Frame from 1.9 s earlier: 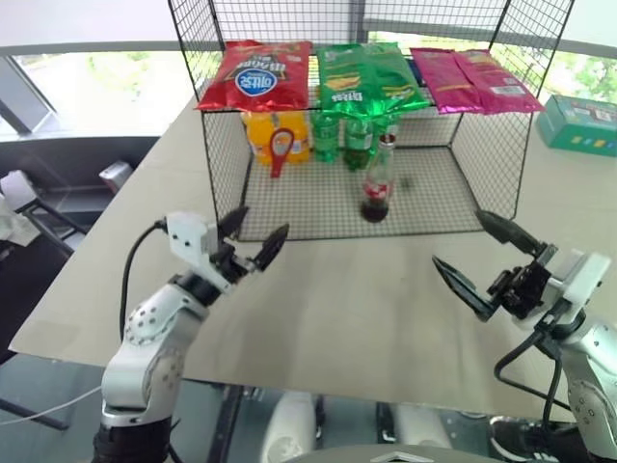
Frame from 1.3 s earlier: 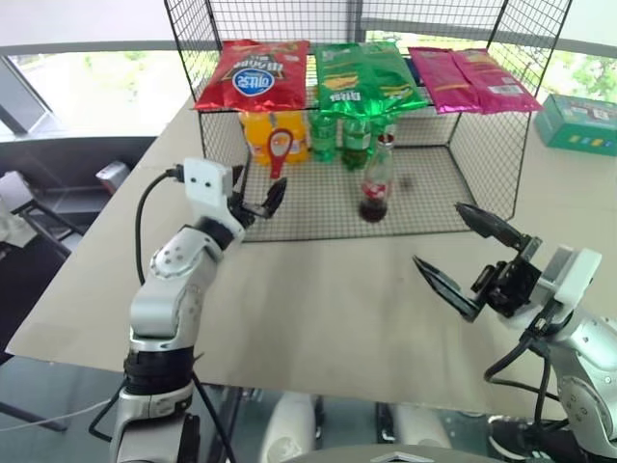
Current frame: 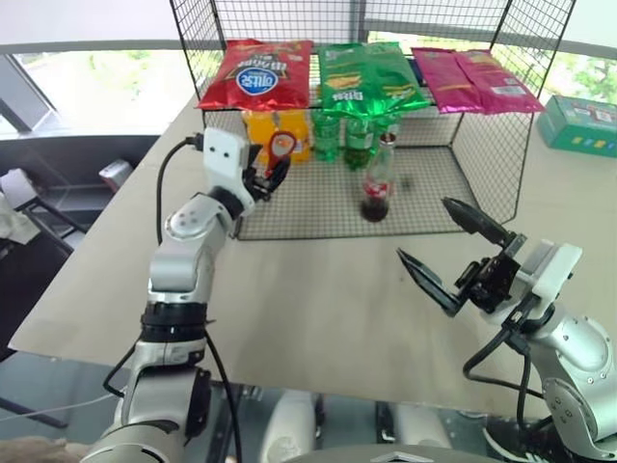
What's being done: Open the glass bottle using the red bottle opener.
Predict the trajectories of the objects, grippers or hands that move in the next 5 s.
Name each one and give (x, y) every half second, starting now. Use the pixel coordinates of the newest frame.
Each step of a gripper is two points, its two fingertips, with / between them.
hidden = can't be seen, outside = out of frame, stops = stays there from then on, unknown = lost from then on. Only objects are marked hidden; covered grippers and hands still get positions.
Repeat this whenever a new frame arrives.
red bottle opener: (280, 152) (280, 149) (286, 151) (286, 153) (285, 154) (285, 151) (284, 147) (279, 146) (282, 163) (304, 183) (328, 191)
left gripper: (260, 145)/(289, 157) (272, 145)/(283, 149) (267, 142)/(292, 150) (265, 140)/(295, 152) (268, 146)/(297, 162) (263, 144)/(293, 159) (278, 145)/(287, 150) (279, 146)/(284, 150) (283, 164)/(288, 168) (307, 184)/(310, 188) (331, 195)/(335, 198)
right gripper: (397, 249)/(442, 199) (395, 249)/(440, 199) (395, 245)/(440, 197) (395, 245)/(440, 197) (395, 245)/(441, 199) (393, 246)/(438, 199) (393, 244)/(438, 197) (393, 255)/(435, 210) (394, 266)/(434, 229) (374, 259)/(404, 231) (352, 243)/(371, 227)

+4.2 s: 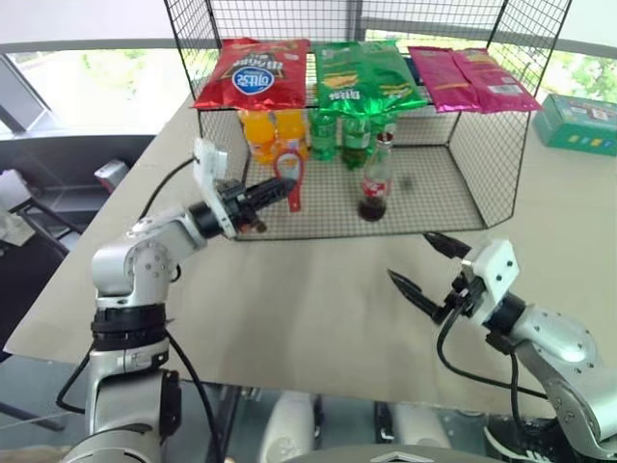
red bottle opener: (290, 177) (314, 186) (338, 194) (347, 202) (348, 211) (352, 216) (352, 216) (352, 216) (368, 221) (431, 233) (445, 237)
left gripper: (292, 178)/(296, 182) (316, 188)/(320, 192) (340, 199)/(344, 202) (350, 207)/(354, 211) (349, 216)/(354, 221) (340, 205)/(348, 214) (344, 203)/(351, 209) (346, 202)/(354, 208) (338, 200)/(351, 222) (339, 183)/(364, 209) (372, 169)/(394, 193)
right gripper: (388, 269)/(423, 233) (365, 253)/(391, 229) (343, 237)/(358, 225) (334, 235)/(345, 227) (335, 244)/(345, 234) (340, 252)/(345, 246) (340, 252)/(345, 246) (340, 252)/(345, 246) (358, 253)/(363, 248) (424, 255)/(430, 251) (437, 258)/(444, 254)

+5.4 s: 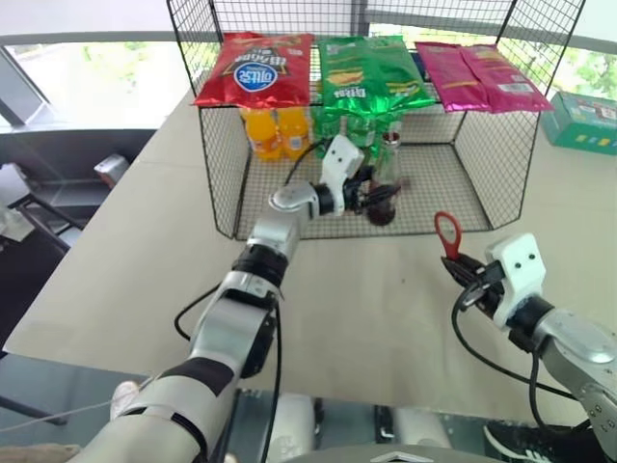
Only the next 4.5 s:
red bottle opener: (449, 237) (453, 227) (445, 208) (409, 207) (400, 209) (402, 210) (410, 205) (469, 201) (424, 271) (420, 271)
glass cola bottle: (385, 184) (384, 242) (384, 245) (381, 245) (380, 245) (381, 246) (386, 248) stops
metal bottle cap: (391, 137) (393, 198) (395, 205) (388, 203) (385, 203) (388, 205) (397, 208) (303, 315) (308, 338) (308, 338)
left gripper: (385, 169)/(401, 188) (385, 222)/(397, 252) (389, 218)/(402, 249) (386, 221)/(399, 248) (384, 222)/(397, 249) (385, 223)/(398, 250) (392, 224)/(405, 253) (393, 226)/(406, 255) (393, 227)/(406, 256) (393, 219)/(408, 266)
right gripper: (441, 258)/(447, 254) (446, 246)/(453, 242) (439, 227)/(445, 223) (414, 217)/(420, 212) (409, 214)/(416, 208) (415, 211)/(422, 205) (430, 194)/(430, 185) (476, 212)/(484, 207) (424, 299)/(442, 288) (430, 273)/(469, 249)

